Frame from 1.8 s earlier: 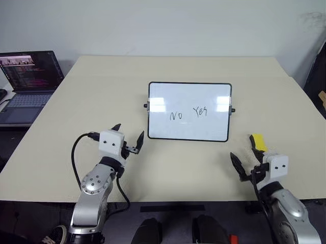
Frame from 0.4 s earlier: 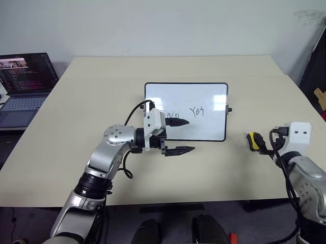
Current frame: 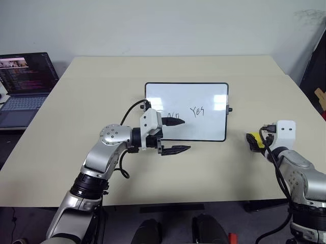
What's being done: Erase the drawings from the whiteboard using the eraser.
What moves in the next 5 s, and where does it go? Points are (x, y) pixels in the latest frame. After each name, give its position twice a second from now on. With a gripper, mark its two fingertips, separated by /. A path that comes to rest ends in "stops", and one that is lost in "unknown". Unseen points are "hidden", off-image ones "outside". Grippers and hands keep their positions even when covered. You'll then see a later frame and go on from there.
yellow and black eraser: (256, 142) (256, 141) (249, 140) (219, 135) (186, 115) (173, 114) (177, 110) (175, 120) (181, 114) (181, 120) (186, 118)
left gripper: (185, 122)/(191, 147) (183, 122)/(190, 147) (167, 117)/(178, 137) (153, 108)/(168, 125) (144, 110)/(160, 125) (140, 114)/(155, 129) (139, 116)/(155, 131) (140, 116)/(156, 131) (141, 117)/(157, 132) (143, 118)/(159, 132) (145, 118)/(160, 132)
right gripper: (247, 134)/(267, 132) (248, 135)/(261, 133) (240, 134)/(254, 132) (210, 132)/(221, 128) (178, 114)/(187, 107) (166, 116)/(175, 107) (171, 113)/(180, 104) (170, 123)/(177, 115) (175, 116)/(183, 108) (175, 123)/(183, 115) (179, 120)/(188, 112)

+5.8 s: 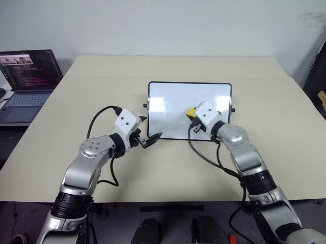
yellow and black eraser: (195, 115) (223, 133) (212, 126) (205, 113) (198, 108) (205, 108) (197, 116) (210, 109) (203, 113) (205, 112) (201, 111)
left gripper: (147, 118)/(162, 133) (157, 111)/(171, 128) (162, 110)/(175, 128) (160, 110)/(173, 128) (158, 112)/(171, 129) (158, 113)/(171, 130) (158, 114)/(171, 131) (158, 116)/(171, 133) stops
right gripper: (186, 114)/(197, 108) (213, 131)/(224, 126) (202, 124)/(212, 118) (197, 112)/(208, 106) (192, 109)/(201, 102) (198, 109)/(208, 102) (190, 117)/(199, 109) (202, 110)/(211, 102) (195, 114)/(204, 106) (198, 113)/(207, 105) (194, 112)/(202, 104)

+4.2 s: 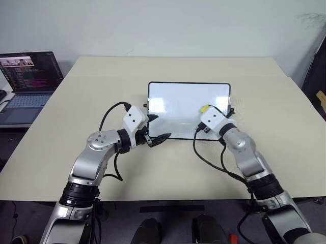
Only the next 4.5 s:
yellow and black eraser: (208, 112) (203, 111) (199, 111) (190, 113) (210, 120) (231, 127) (246, 134) (258, 141) stops
left gripper: (159, 116)/(172, 134) (159, 116)/(172, 134) (160, 116)/(173, 134) (160, 116)/(173, 133) (176, 118)/(187, 138) (193, 120)/(201, 143) (210, 123)/(216, 147) (227, 126)/(230, 152) (187, 109)/(201, 128) (124, 125)/(146, 131)
right gripper: (201, 113)/(209, 105) (196, 113)/(205, 104) (192, 112)/(200, 104) (183, 115)/(191, 107) (202, 120)/(213, 114) (222, 125)/(234, 121) (236, 130)/(250, 127) (248, 135)/(261, 133) (245, 121)/(268, 120) (238, 137)/(261, 136)

